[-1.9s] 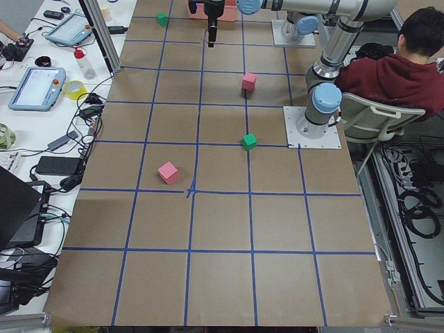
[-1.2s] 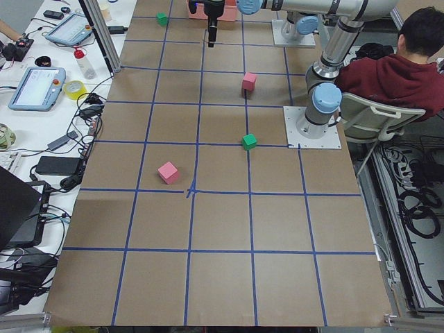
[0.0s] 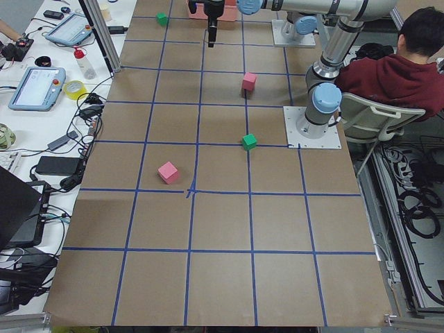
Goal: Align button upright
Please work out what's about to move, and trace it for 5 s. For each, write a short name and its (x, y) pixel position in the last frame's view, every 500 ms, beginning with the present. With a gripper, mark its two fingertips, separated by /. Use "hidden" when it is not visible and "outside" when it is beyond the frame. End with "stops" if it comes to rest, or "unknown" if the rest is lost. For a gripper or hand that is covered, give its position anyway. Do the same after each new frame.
robot's right gripper: outside outside outside outside outside (214, 0)/outside (215, 6)/outside (216, 9)/(218, 1) (217, 10)/(219, 4) (218, 8)/(219, 5) outside

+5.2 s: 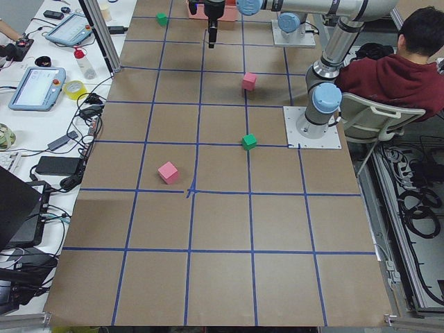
black push button with yellow cap: hidden hidden (182, 36) (182, 44) (182, 58) (183, 65) (184, 67) (184, 69) stops
robot's left gripper: (211, 48)/(211, 34) (211, 48)/(211, 34) (209, 45)/(209, 31) (206, 48)/(206, 34) (207, 56)/(206, 43) (200, 63)/(199, 50) (200, 66)/(200, 53) (203, 70)/(204, 57) (199, 69)/(201, 56) (192, 69)/(194, 57) (186, 66)/(187, 54)
robot's right gripper: outside outside (189, 25)/(190, 21) (182, 48)/(184, 44) (183, 61)/(185, 57) (184, 68)/(186, 64) (186, 71)/(187, 67) (184, 70)/(188, 61) (187, 49)/(189, 38) (201, 16)/(202, 5) outside

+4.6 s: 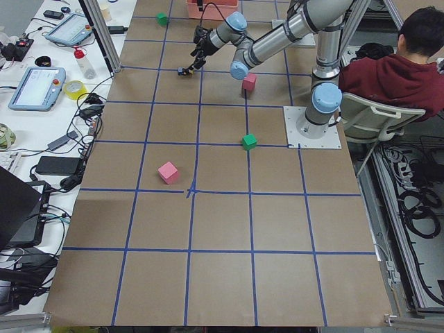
black push button with yellow cap: (185, 71) (185, 71) (185, 71) (185, 71) (185, 71) (185, 71) (185, 71) (185, 70) (184, 67) (186, 63) (191, 60)
robot's left gripper: (191, 69)/(193, 57) (185, 66)/(186, 54) (182, 69)/(183, 57) (183, 72)/(184, 60) (187, 74)/(188, 63) (189, 75)/(190, 65) (189, 75)/(190, 66) (188, 74)/(189, 69) (184, 66)/(185, 61) (188, 60)/(188, 55) (197, 56)/(194, 51)
robot's right gripper: (203, 13)/(204, 3) outside outside stops

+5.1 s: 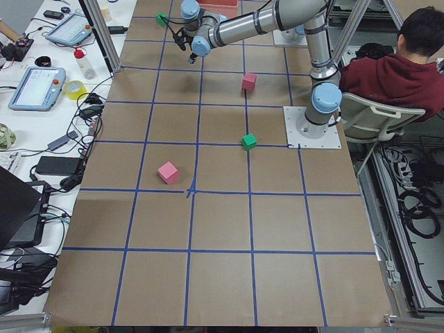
black push button with yellow cap: (192, 59) hidden hidden hidden hidden hidden (201, 63) stops
robot's left gripper: (198, 56)/(193, 51) (203, 60)/(198, 56) (205, 61)/(199, 58) (205, 63)/(197, 58) (203, 59)/(190, 50) (210, 42)/(197, 31) (209, 40)/(208, 25) (205, 42)/(212, 30) stops

